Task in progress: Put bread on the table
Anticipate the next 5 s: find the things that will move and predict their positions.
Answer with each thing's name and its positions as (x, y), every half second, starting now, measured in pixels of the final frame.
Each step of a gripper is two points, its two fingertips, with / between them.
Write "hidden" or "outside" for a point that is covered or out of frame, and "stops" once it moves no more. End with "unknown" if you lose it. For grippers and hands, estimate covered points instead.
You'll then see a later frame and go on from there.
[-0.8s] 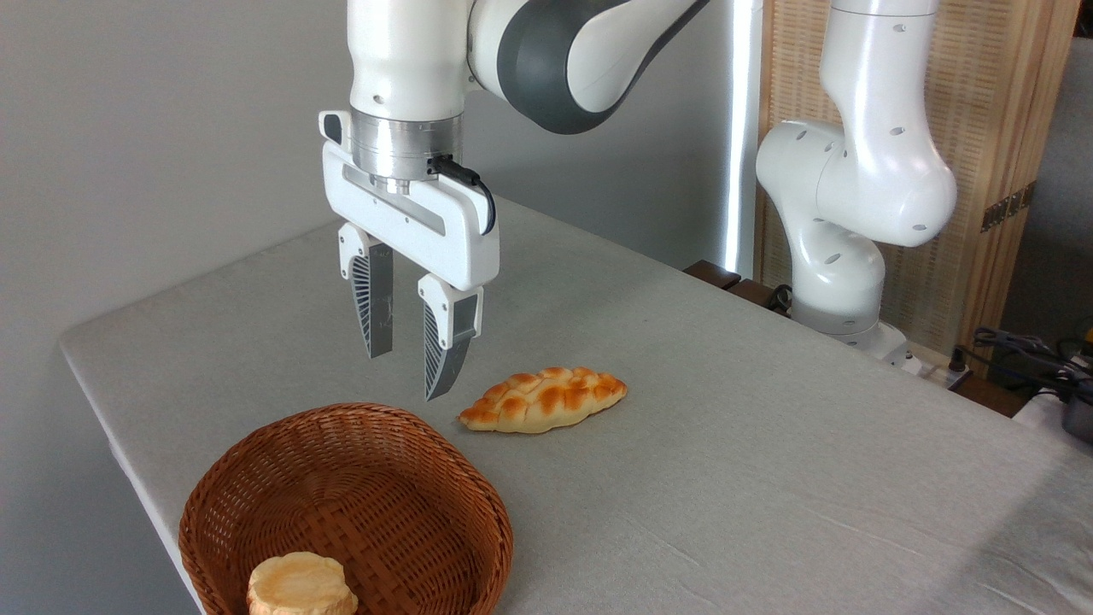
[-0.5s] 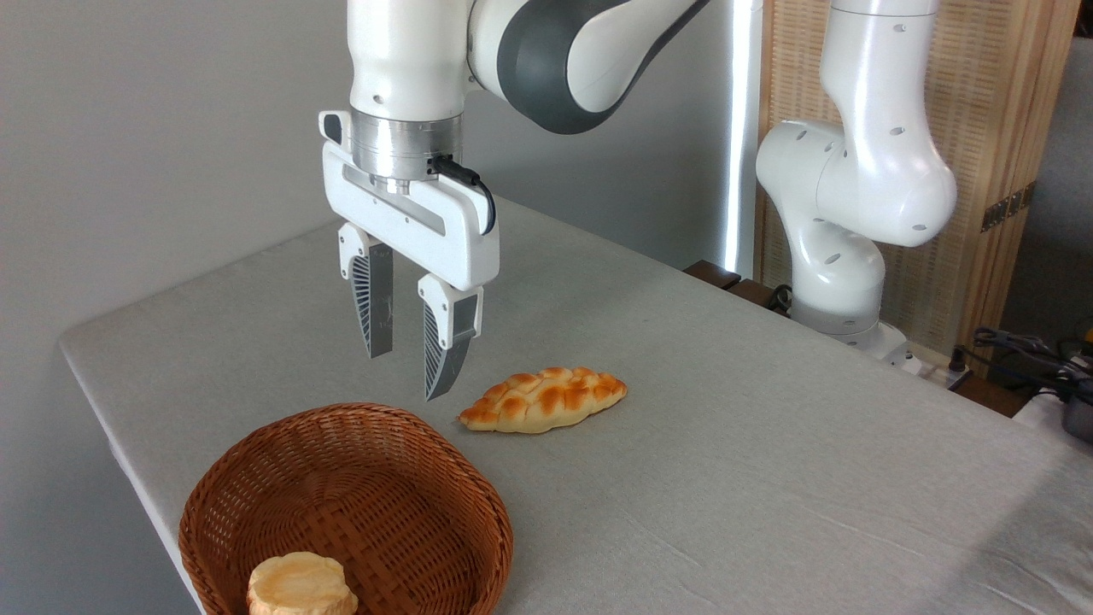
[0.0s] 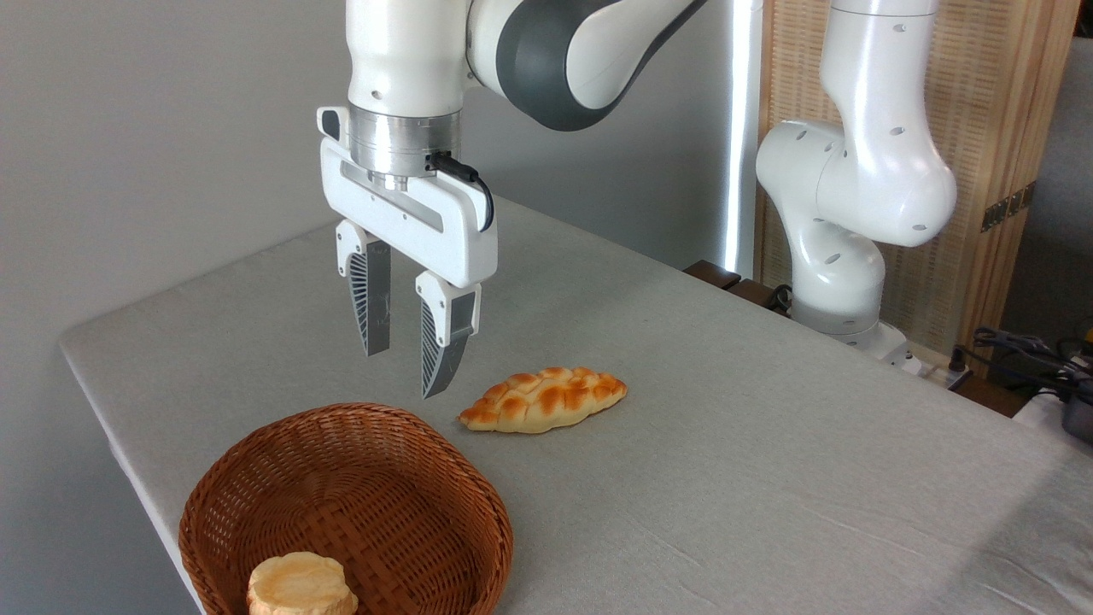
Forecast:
round bread roll: (302, 595) (302, 595) (302, 595) (302, 595) (302, 595) (302, 595) (301, 596) (296, 592) (319, 545) (418, 432) (507, 425)
robot gripper: (376, 352)/(432, 395) (371, 354)/(429, 398) (329, 395)/(387, 448) (293, 476)/(346, 535) (272, 542)/(319, 601) (268, 562)/(312, 613) (273, 571)/(305, 613) (268, 567)/(297, 613) (292, 514)/(321, 553) (388, 412)/(425, 439) (476, 410)/(516, 437)

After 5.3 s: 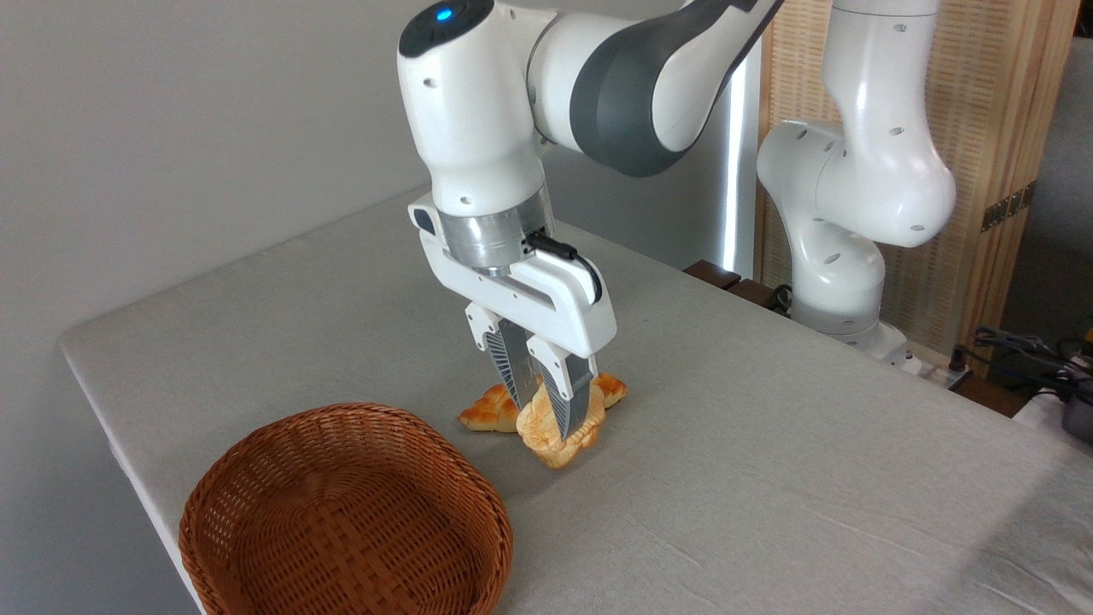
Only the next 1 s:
round bread roll: (560, 420) (560, 444) (558, 439)
robot gripper: (529, 408)/(570, 436) (471, 379)/(533, 422) (398, 345)/(458, 391)

